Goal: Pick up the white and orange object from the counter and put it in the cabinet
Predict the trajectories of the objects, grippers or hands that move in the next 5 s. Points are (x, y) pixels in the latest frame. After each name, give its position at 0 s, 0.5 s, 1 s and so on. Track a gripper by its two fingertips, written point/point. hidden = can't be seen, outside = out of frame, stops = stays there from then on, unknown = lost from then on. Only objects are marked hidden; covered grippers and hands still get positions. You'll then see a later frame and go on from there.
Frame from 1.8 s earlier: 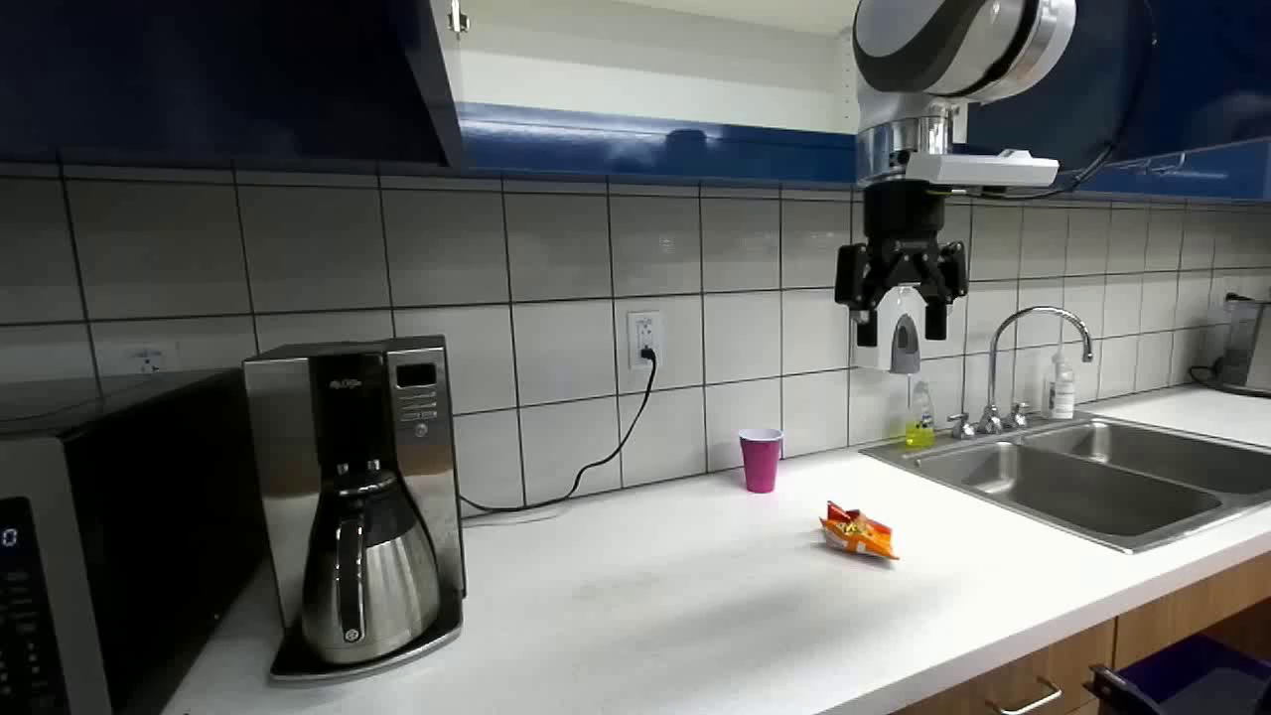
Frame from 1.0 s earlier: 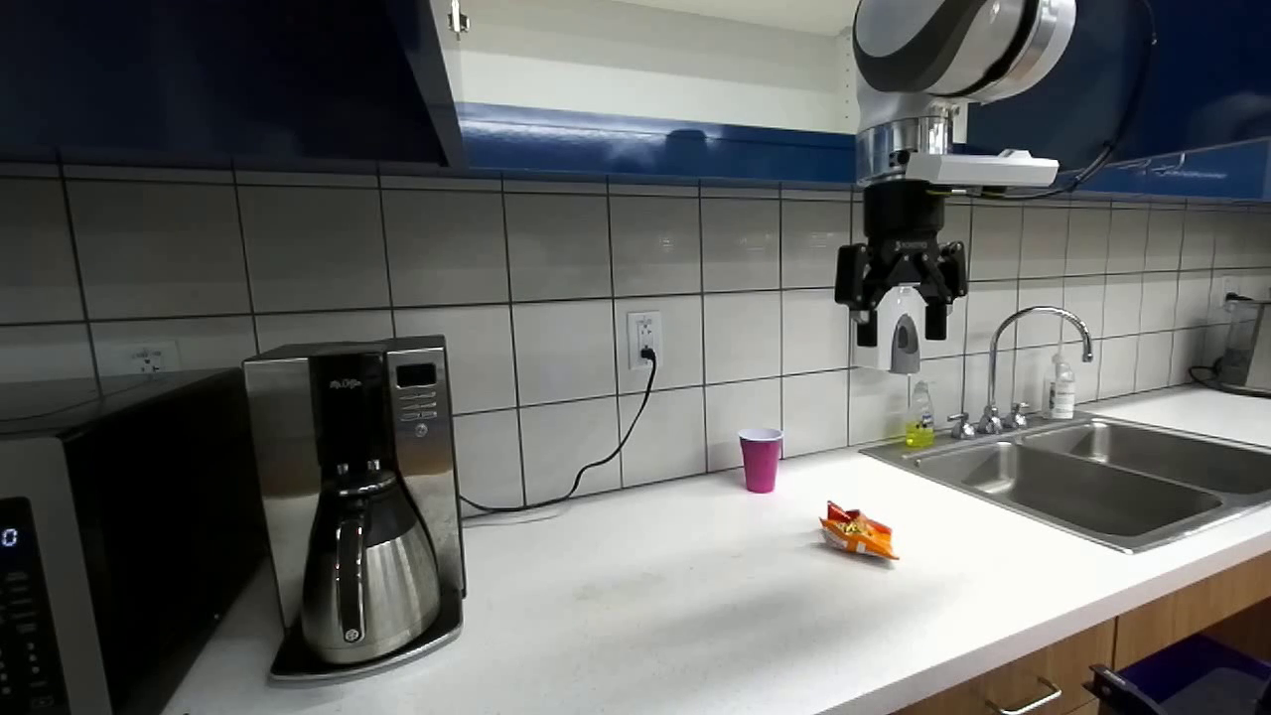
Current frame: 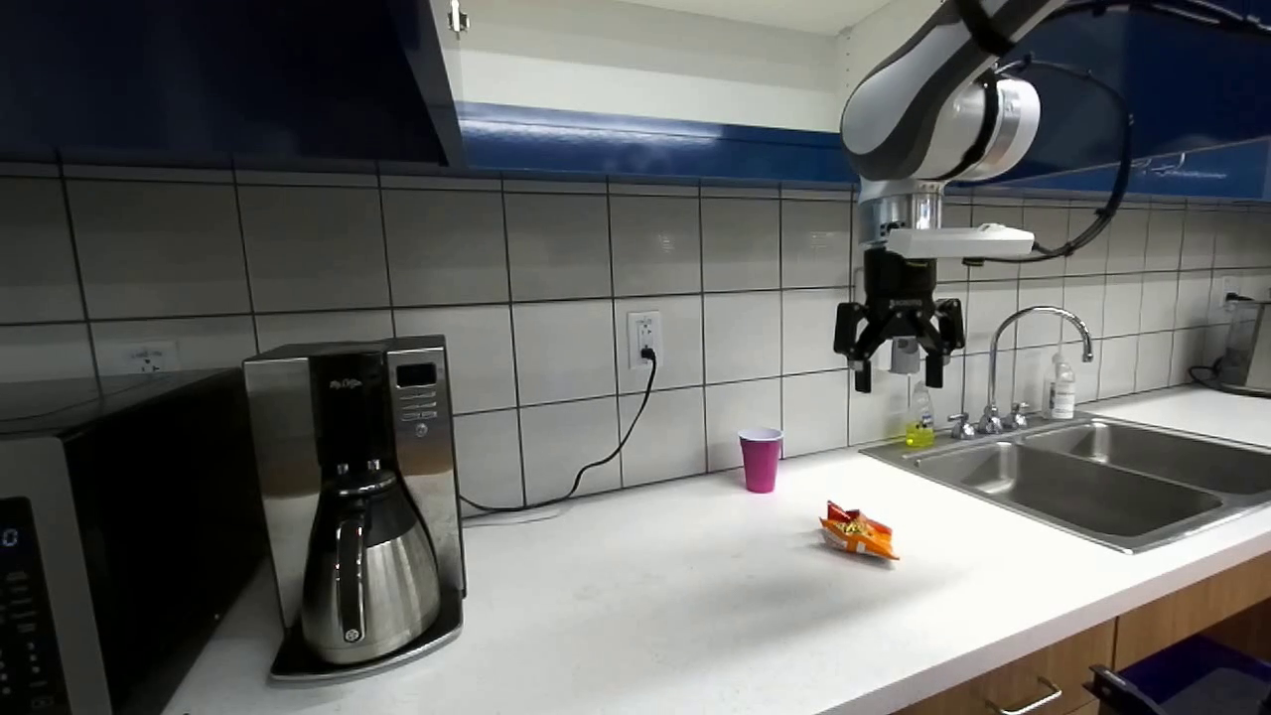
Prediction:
gripper: (930, 386)/(868, 392) (920, 427)/(858, 431) (897, 460)/(835, 459) (888, 478)/(827, 476) (886, 490)/(827, 487) (893, 504)/(834, 501) (896, 513)/(837, 509) (894, 519)/(836, 515) (890, 520)/(833, 516) (889, 523)/(832, 518) (876, 529)/(840, 526)

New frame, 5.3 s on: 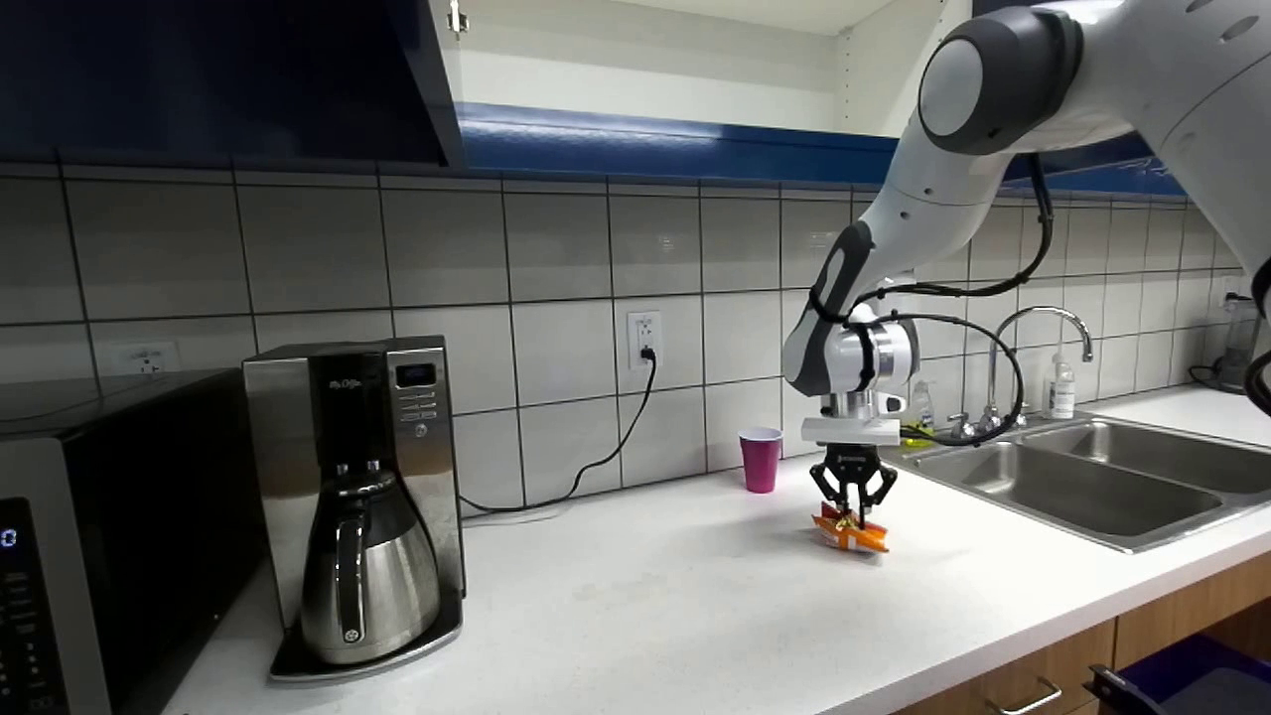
orange and white snack bag: (850, 530) (846, 528) (836, 526) (825, 515) (824, 514) (842, 510) (856, 473) (867, 379) (869, 256) (849, 136) (813, 72)
gripper: (863, 529)/(850, 528) (852, 525)/(851, 525) (840, 523)/(839, 523) (824, 509)/(823, 509) (821, 505)/(820, 505) (837, 501)/(836, 501) (852, 473)/(851, 473) (863, 375)/(863, 376) (866, 243)/(865, 243) (847, 116)/(845, 116) (813, 55)/(811, 55)

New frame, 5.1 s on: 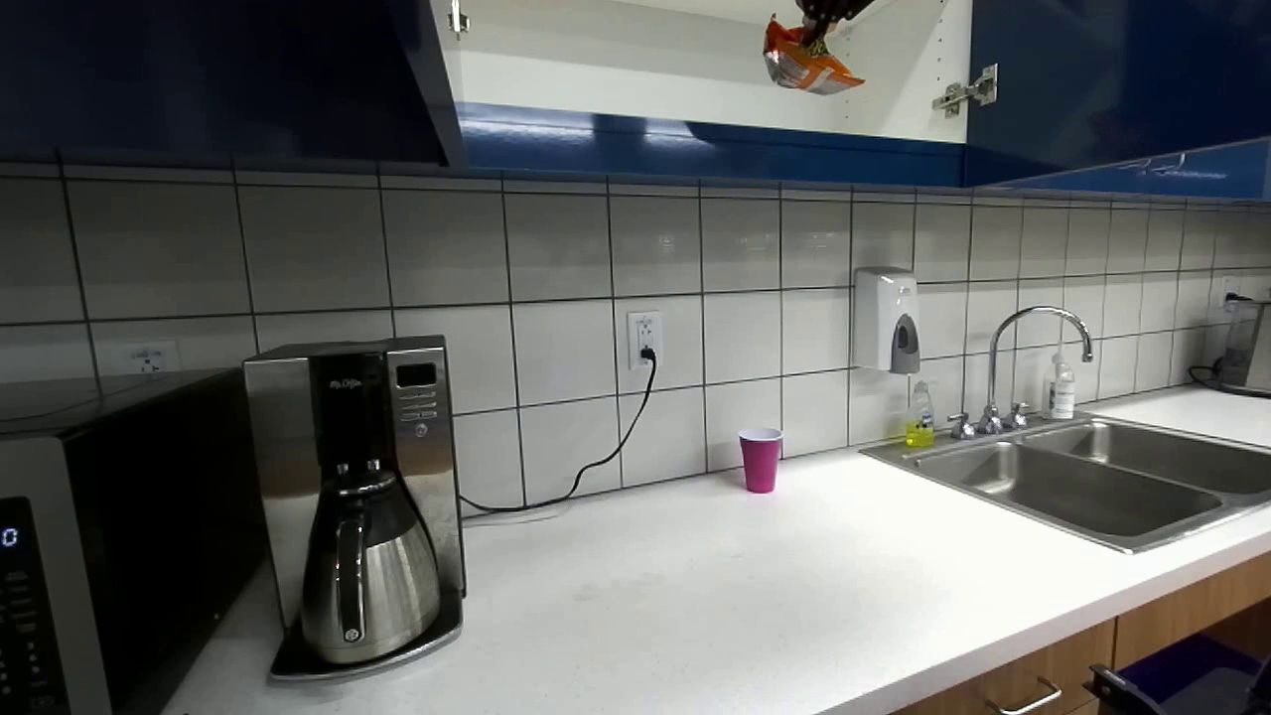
orange and white snack bag: (808, 64) (781, 59) (756, 70) (737, 102) (725, 120) stops
gripper: (807, 52)/(806, 51) (776, 39)/(775, 39) (758, 64)/(757, 64) (739, 101)/(738, 101) (728, 119)/(724, 119) (745, 114)/(711, 114) (757, 100)/(706, 101) (767, 86)/(715, 87) (784, 78)/(729, 77) (806, 73)/(748, 70) (846, 93)/(786, 94)

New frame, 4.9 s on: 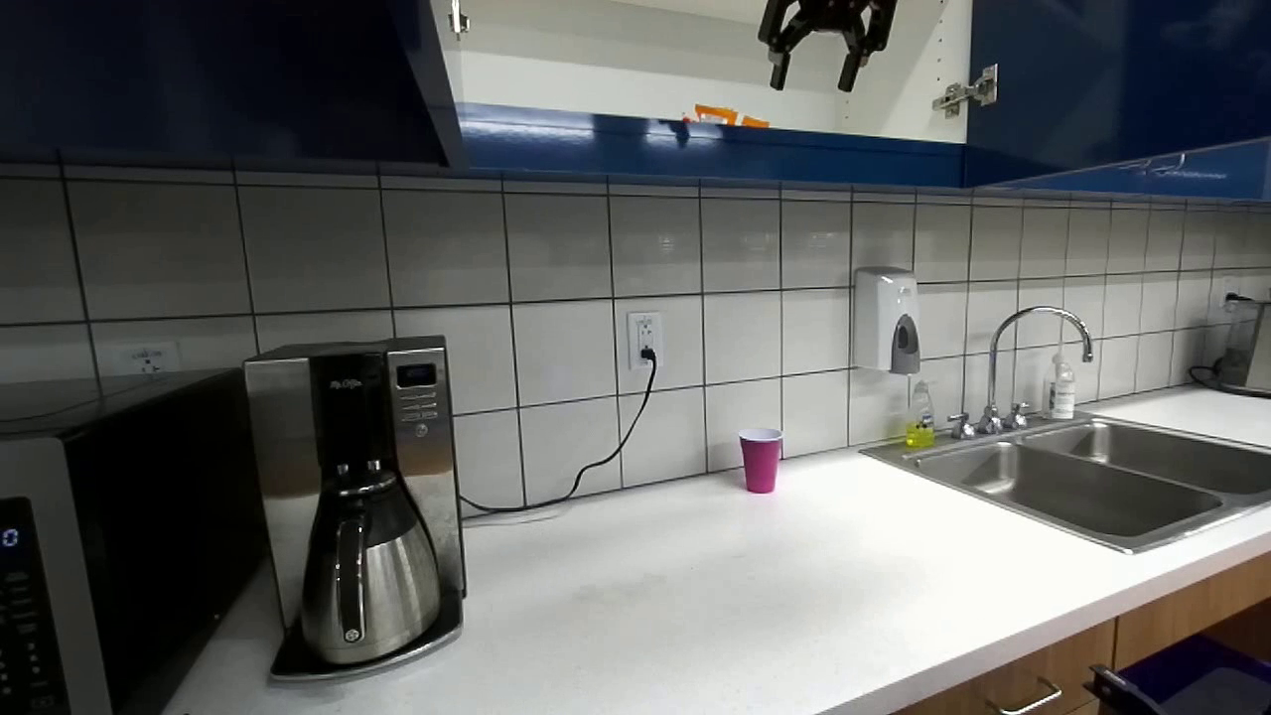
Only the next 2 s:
gripper: (841, 89)/(781, 89) (860, 137)/(803, 141) (868, 210)/(816, 219) (873, 276)/(819, 284) (891, 321)/(837, 331)

